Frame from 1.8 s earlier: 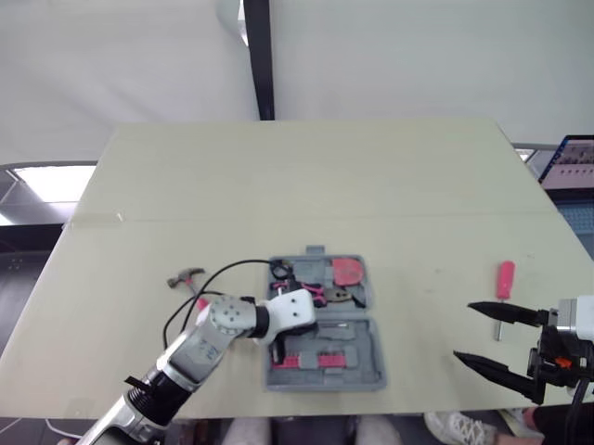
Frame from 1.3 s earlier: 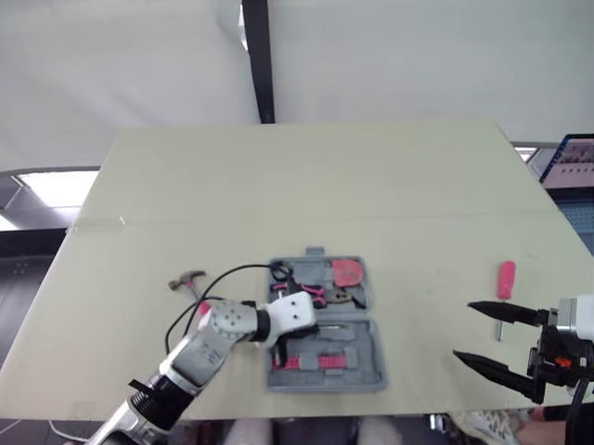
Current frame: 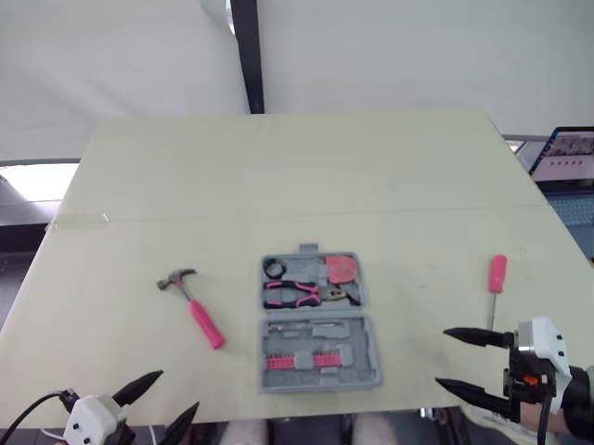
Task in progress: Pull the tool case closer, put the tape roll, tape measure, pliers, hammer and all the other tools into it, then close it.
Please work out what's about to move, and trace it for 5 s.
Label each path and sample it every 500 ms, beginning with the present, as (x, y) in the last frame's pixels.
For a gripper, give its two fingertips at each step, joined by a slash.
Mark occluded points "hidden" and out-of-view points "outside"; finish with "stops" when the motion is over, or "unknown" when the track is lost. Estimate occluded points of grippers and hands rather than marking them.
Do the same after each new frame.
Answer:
pink-handled hammer: (194, 306) (194, 306) (194, 306) (194, 306) (194, 306) (196, 304) (198, 302) (194, 300) (209, 331) (236, 353) (265, 353)
left gripper: (163, 371)/(200, 401) (163, 344)/(195, 363) (163, 316)/(191, 325) (163, 289)/(187, 287) (180, 297)/(199, 288) (186, 294)/(199, 287) (190, 290)/(198, 286) (189, 284)/(198, 283) (235, 306)/(240, 312) (277, 337)/(280, 344) (305, 342)/(306, 349)
right gripper: (443, 331)/(434, 378) (442, 318)/(435, 367) (442, 306)/(436, 356) (442, 293)/(436, 345) (444, 292)/(438, 343) (446, 294)/(439, 345) (450, 296)/(442, 346) (450, 294)/(441, 345) (443, 294)/(434, 343) (449, 310)/(440, 359) (454, 315)/(447, 365)

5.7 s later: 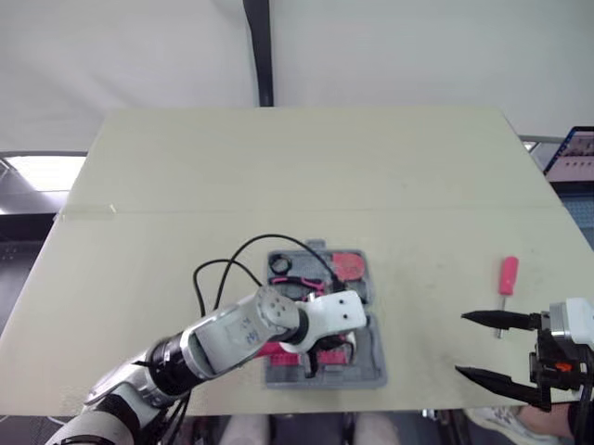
pink-handled hammer: (305, 346) (313, 345) (321, 345) (321, 343) (322, 341) (322, 340) (322, 342) (322, 344) (323, 346) (322, 347) (317, 347)
left gripper: (340, 339)/(341, 346) (346, 339)/(347, 346) (353, 339)/(354, 346) (340, 335)/(341, 341) (327, 331)/(328, 337) (319, 331)/(320, 336) (318, 336)/(318, 340) (316, 341)/(316, 345) (315, 344)/(315, 348) (310, 339)/(310, 343) (267, 321)/(276, 329)
right gripper: (460, 316)/(455, 367) (465, 323)/(459, 375) (469, 330)/(464, 383) (468, 326)/(463, 379) (468, 321)/(463, 374) (468, 318)/(463, 371) (469, 316)/(463, 369) (471, 314)/(464, 367) (471, 317)/(464, 371) (469, 319)/(462, 372) (453, 319)/(446, 370)

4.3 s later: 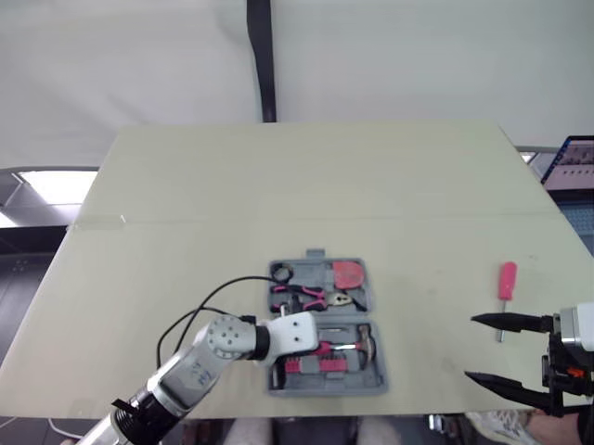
pink-handled hammer: (324, 348) (319, 346) (317, 347) (317, 347) (317, 347) (317, 347) (315, 347) stops
pink-handled screwdriver: (506, 295) (499, 290) (498, 289) (497, 289) (497, 289) (497, 288) (496, 286) (497, 286) (495, 284) (493, 283) (468, 293)
left gripper: (315, 346)/(315, 350) (303, 328)/(303, 333) (200, 330)/(231, 346) (153, 354)/(196, 371) (173, 356)/(209, 384) (205, 346)/(232, 387) (238, 328)/(259, 379) (239, 325)/(262, 374) (237, 322)/(261, 369) (234, 318)/(261, 364) (227, 319)/(255, 363)
right gripper: (471, 319)/(464, 373) (466, 318)/(459, 370) (441, 322)/(435, 372) (439, 329)/(432, 377) (442, 321)/(431, 366) (460, 309)/(440, 345) (505, 299)/(465, 315) (533, 302)/(490, 299) (520, 293)/(487, 291) (507, 284)/(484, 283) (472, 291)/(457, 292)

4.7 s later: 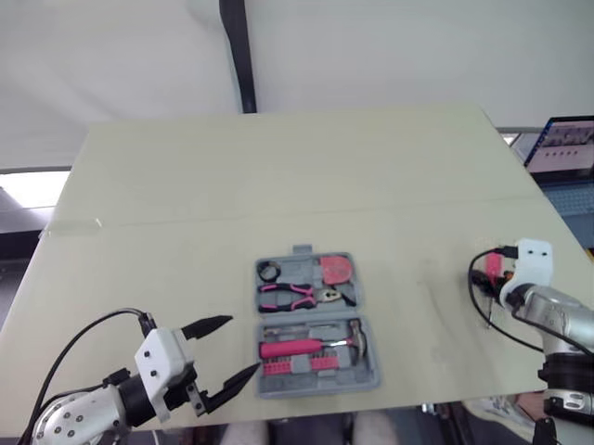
pink-handled screwdriver: (492, 283) (451, 300) (411, 317) (375, 333) (343, 348) (311, 364) (303, 374) (303, 379) (300, 376) stops
left gripper: (233, 317)/(261, 362) (223, 320)/(250, 364) (213, 323)/(240, 366) (205, 335)/(230, 380) (199, 353)/(221, 404) (193, 371)/(212, 427) (188, 379)/(205, 438) (185, 381)/(200, 442) (185, 379)/(203, 439) (187, 378)/(205, 437) (189, 375)/(207, 433)
right gripper: (502, 281)/(483, 280) (451, 297)/(440, 300) (401, 313)/(397, 320) (363, 329)/(362, 338) (333, 344)/(332, 354) (303, 359)/(303, 370) (295, 369)/(295, 380) (293, 375)/(293, 385) (290, 372)/(290, 383) (290, 373)/(290, 383) (291, 364)/(293, 395)

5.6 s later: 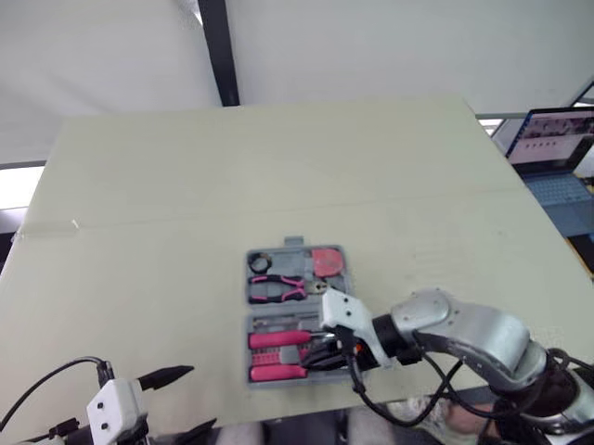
left gripper: (195, 368)/(217, 418) (196, 363)/(221, 412) (196, 363)/(221, 412) (195, 361)/(220, 410) (194, 361)/(220, 410) (196, 360)/(223, 408) (200, 351)/(229, 396) (201, 336)/(230, 373) (187, 329)/(218, 361) (210, 311)/(212, 313) (236, 304)/(237, 307)
right gripper: (302, 362)/(302, 365) (292, 362)/(292, 366) (292, 371)/(293, 375) (291, 371)/(292, 375) (291, 371)/(292, 375) (293, 366)/(294, 370) (300, 352)/(300, 355) (342, 316)/(342, 320) (410, 303)/(394, 335) (404, 309)/(404, 312) (384, 305)/(384, 308)

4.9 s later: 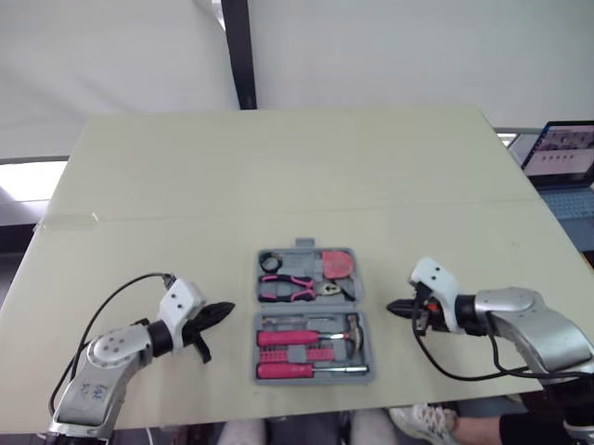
pink-handled hammer: (309, 337) (309, 337) (309, 337) (310, 335) (310, 342) (311, 352) (311, 358) (310, 360) stops
pink-handled screwdriver: (305, 370) (305, 370) (305, 370) (305, 369) (307, 376) (309, 388) (309, 394) (308, 397) stops
grey tool case: (311, 316) (311, 316) (311, 316) (311, 315) (312, 321) (313, 331) (313, 336) (313, 339) stops
left gripper: (234, 303)/(235, 306) (246, 308)/(247, 311) (256, 305)/(257, 308) (262, 304)/(263, 306) (263, 311)/(264, 314) (263, 322)/(264, 325) (262, 327)/(263, 330) (261, 330)/(262, 333) (258, 334)/(259, 336) (244, 342)/(245, 345) (260, 357)/(261, 361)
right gripper: (387, 305)/(387, 309) (370, 303)/(370, 306) (360, 304)/(360, 307) (355, 304)/(355, 307) (355, 309)/(355, 312) (355, 317)/(355, 320) (356, 321)/(356, 324) (355, 323)/(355, 326) (359, 321)/(359, 324) (380, 306)/(380, 308) (376, 288)/(376, 290)

